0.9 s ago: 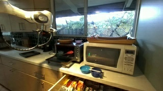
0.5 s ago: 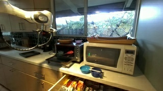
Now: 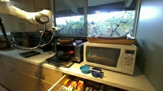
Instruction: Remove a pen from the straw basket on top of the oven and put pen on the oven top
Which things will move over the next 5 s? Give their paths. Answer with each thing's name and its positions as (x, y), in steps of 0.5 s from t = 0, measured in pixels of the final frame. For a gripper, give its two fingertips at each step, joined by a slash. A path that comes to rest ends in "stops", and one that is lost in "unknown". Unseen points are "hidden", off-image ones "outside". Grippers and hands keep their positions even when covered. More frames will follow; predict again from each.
dark pen: (66, 40) (66, 40) (66, 40) (66, 40) (66, 40) (66, 40) (66, 40) (66, 40) (66, 40) (67, 36) (72, 34)
gripper: (52, 47)/(49, 45) (63, 41)/(60, 39) (66, 36)/(62, 35) (68, 37)/(64, 37) (68, 37)/(64, 37) (67, 39)/(63, 38) (66, 41)/(62, 40) (66, 42)/(64, 42) (66, 42)/(65, 41) (66, 37)/(65, 36) (70, 34)/(69, 34)

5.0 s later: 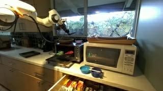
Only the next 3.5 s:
dark pen: (72, 34) (73, 39) (74, 39) (75, 40) (75, 41) (75, 42) stops
gripper: (70, 34)/(69, 34) (71, 39)/(71, 39) (73, 41)/(73, 41) (74, 40)/(74, 40) (73, 42)/(73, 41) (73, 43)/(73, 42) (73, 44)/(73, 42) (72, 40)/(73, 37)

